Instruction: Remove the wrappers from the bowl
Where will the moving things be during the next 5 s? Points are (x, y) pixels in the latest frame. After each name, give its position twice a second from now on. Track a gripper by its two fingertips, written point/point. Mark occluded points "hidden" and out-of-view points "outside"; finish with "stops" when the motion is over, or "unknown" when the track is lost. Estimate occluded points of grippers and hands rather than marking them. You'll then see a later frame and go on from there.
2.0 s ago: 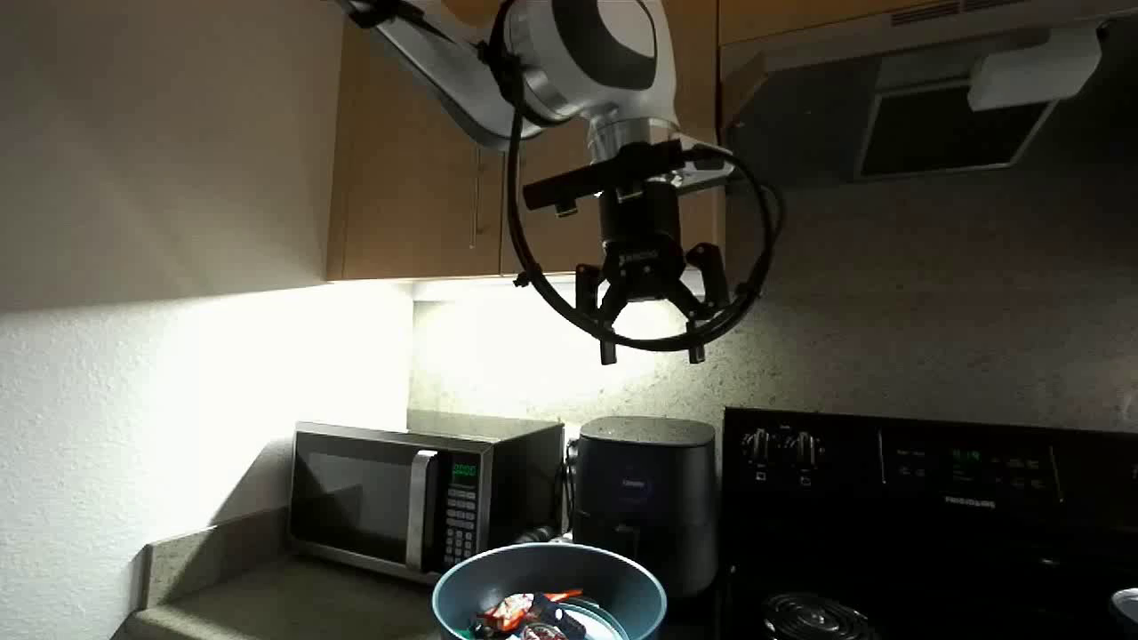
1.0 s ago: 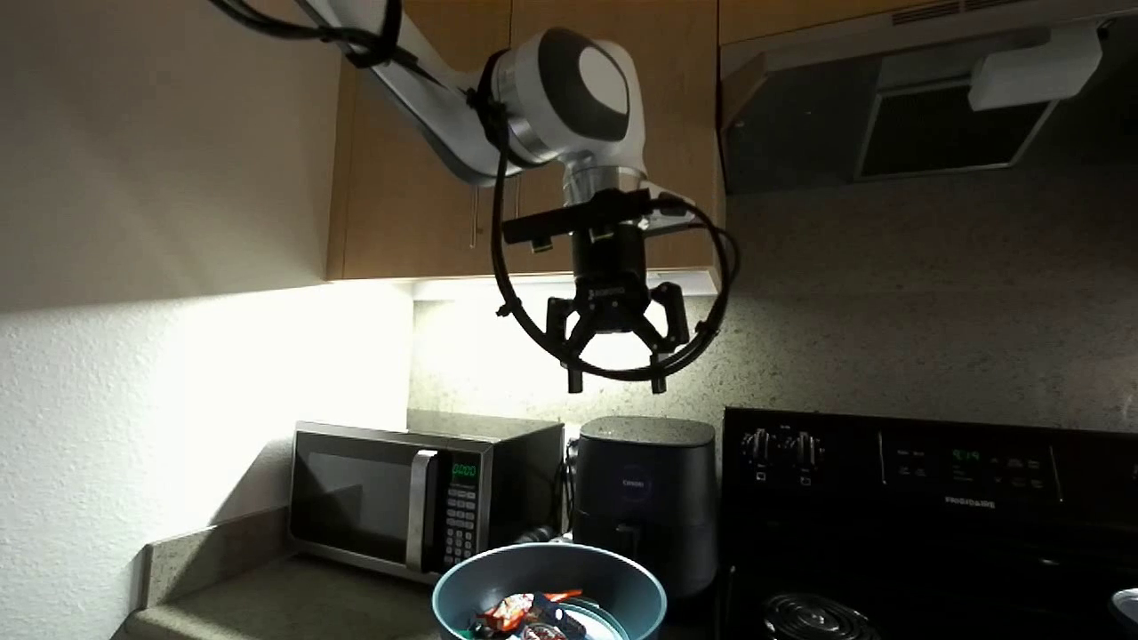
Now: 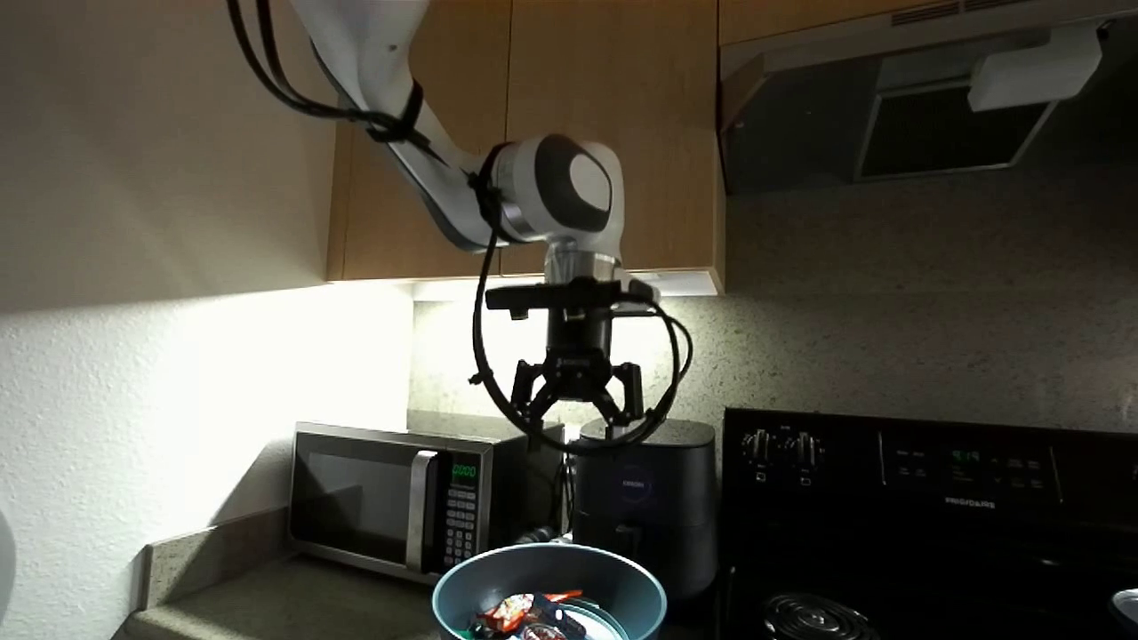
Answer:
gripper: (611, 460)/(540, 452) (571, 542)/(504, 528) (572, 546)/(506, 532) (573, 578)/(507, 571) (605, 610)/(538, 611) (601, 624)/(565, 626) (586, 617)/(585, 617) (604, 605)/(575, 606) (610, 623)/(549, 626) (602, 614)/(530, 615) (561, 610)/(488, 597)

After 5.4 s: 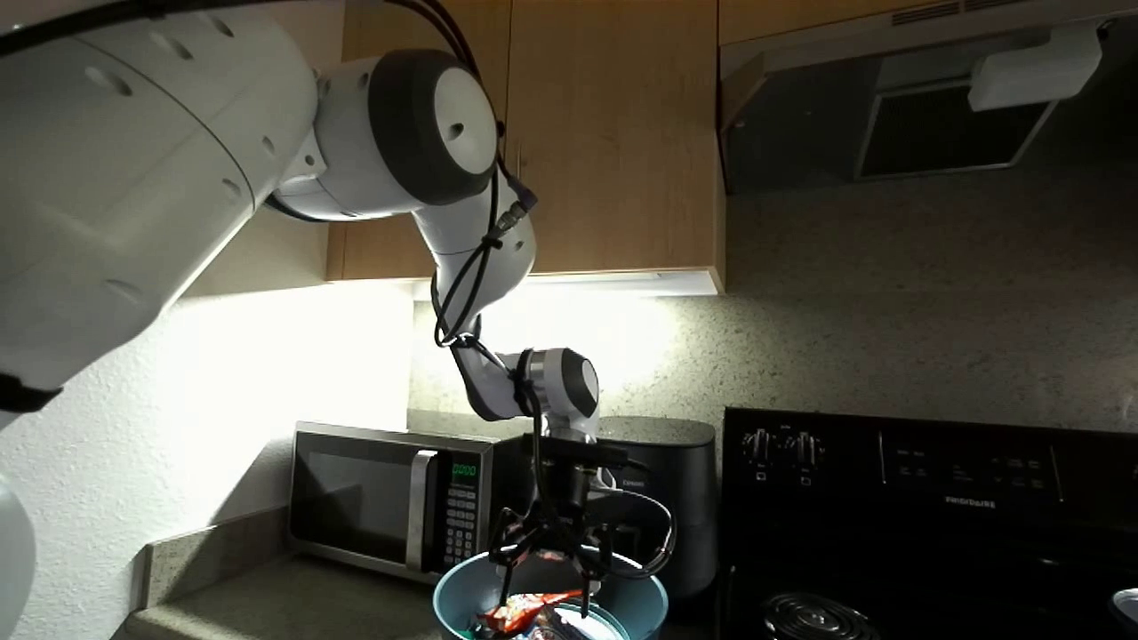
blue snack wrapper: (542, 628) (542, 628) (539, 629) (517, 627) (504, 613) (518, 619) (532, 631) stops
gripper: (583, 616)/(509, 606) (579, 629)/(504, 618) outside outside (540, 632)/(534, 631) (521, 554)/(515, 552) (497, 526)/(491, 524) (527, 549)/(488, 540) (571, 605)/(504, 587) (569, 616)/(500, 597) (572, 620)/(502, 595)

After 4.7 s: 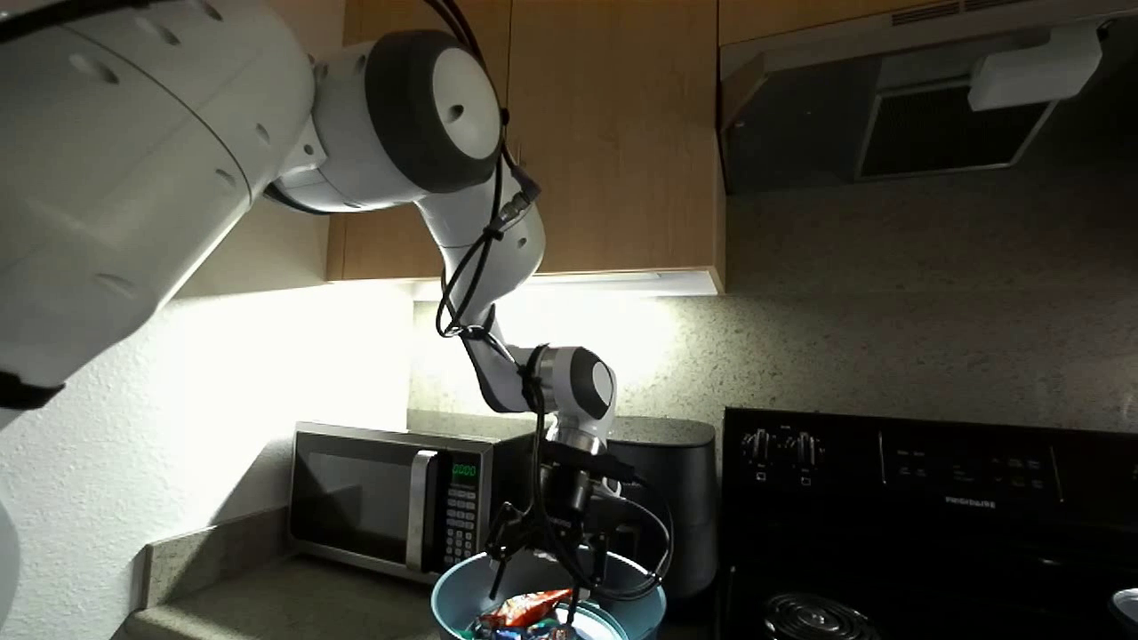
blue snack wrapper: (532, 631) (532, 631) (532, 631) (520, 625) (512, 623) (501, 622) (487, 600) (466, 566) (436, 541) (412, 573) (395, 633)
gripper: (568, 622)/(498, 601) (575, 611)/(506, 588) (576, 633)/(505, 612) outside/(517, 638) outside/(533, 638) (528, 628)/(522, 625) (510, 557)/(504, 554) (483, 535)/(477, 532) (450, 499)/(445, 497) (430, 486)/(425, 485) (441, 514)/(423, 509)

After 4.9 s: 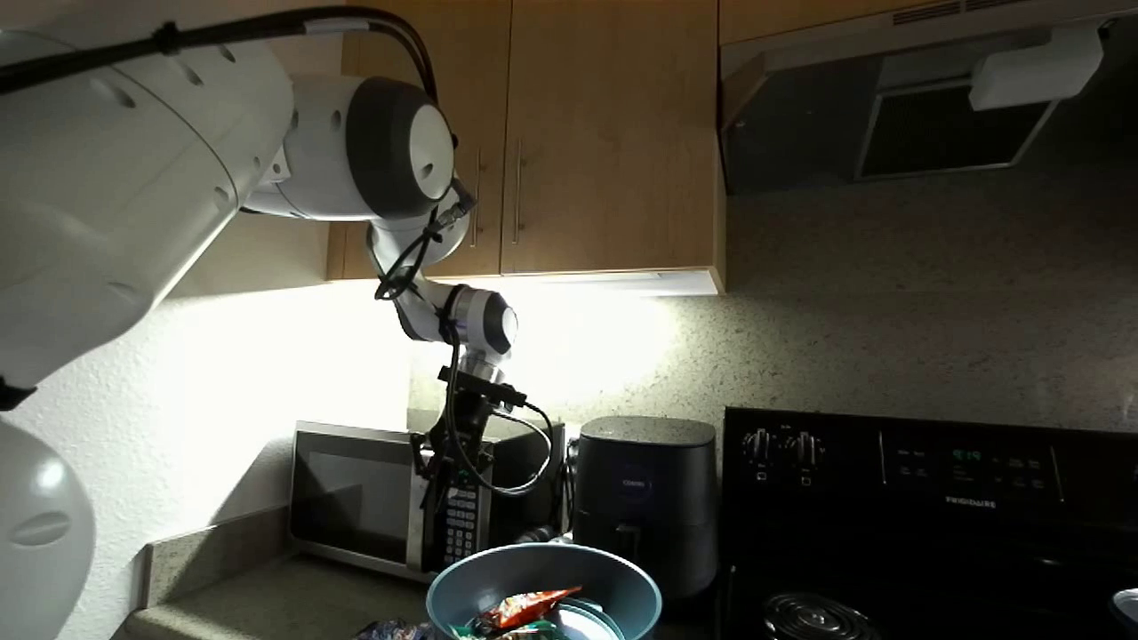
red-orange snack wrapper: (528, 608) (528, 608) (528, 608) (528, 608) (528, 608) (528, 606) (525, 608) (525, 608) (525, 607) (528, 579) (492, 527)
gripper: (439, 513)/(425, 509) (485, 522)/(444, 512) (523, 554)/(467, 532) (521, 555)/(464, 533) (549, 585)/(501, 559) (563, 603)/(524, 575) (542, 616)/(510, 588) (545, 624)/(521, 602) (545, 619)/(532, 608) (539, 594)/(537, 592) (510, 508)/(506, 507)

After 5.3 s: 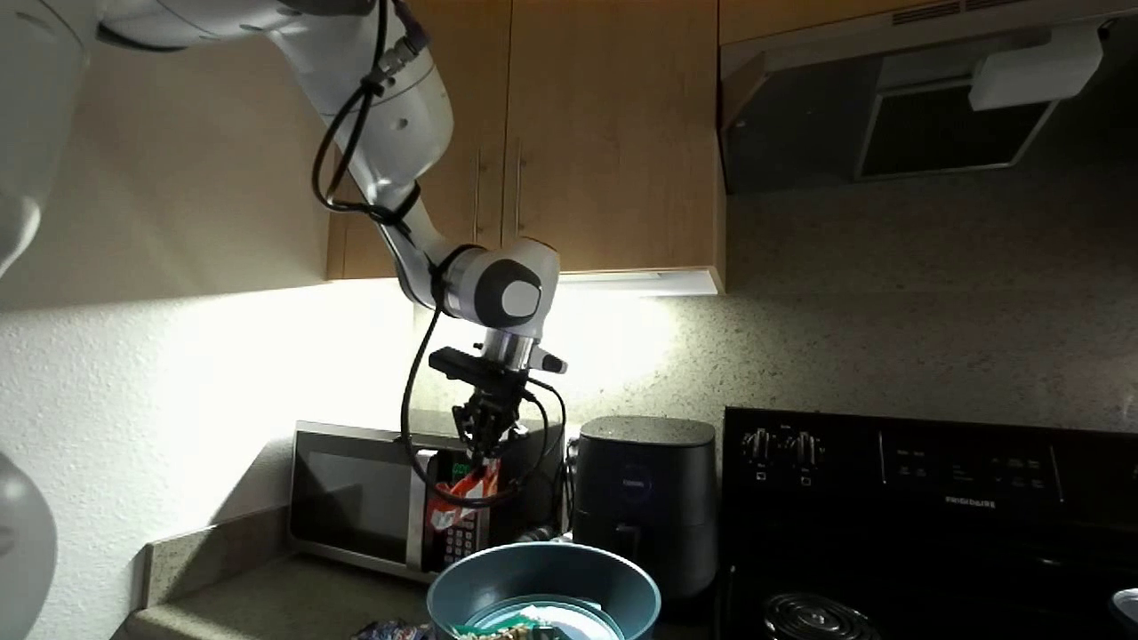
red-orange snack wrapper: (462, 494) (418, 635) stops
green snack wrapper: (507, 631) (507, 631) (507, 631) (507, 631) (507, 631) (507, 631) (507, 631) (512, 631) (522, 620) (516, 579) (482, 517)
gripper: (479, 479)/(475, 477) (405, 501)/(401, 499) (410, 539)/(397, 533) (455, 548)/(420, 528) (509, 600)/(471, 563) outside/(501, 600) outside/(522, 603) outside/(529, 622) (536, 626)/(533, 620) (521, 569)/(518, 564) (488, 498)/(484, 494)

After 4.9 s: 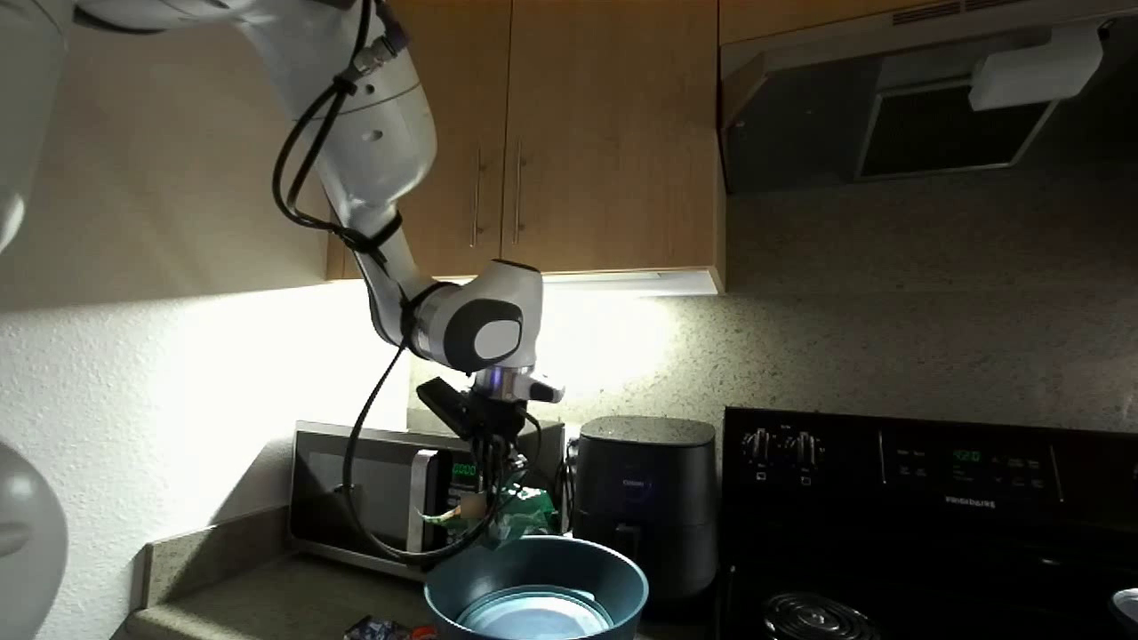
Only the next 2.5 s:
green snack wrapper: (494, 517) (401, 517) (372, 557) (356, 590) (358, 606) (359, 617)
gripper: (493, 505)/(489, 500) (413, 500)/(408, 496) (360, 542)/(354, 538) (388, 572)/(373, 561) (412, 553)/(380, 531) (436, 514)/(397, 489)

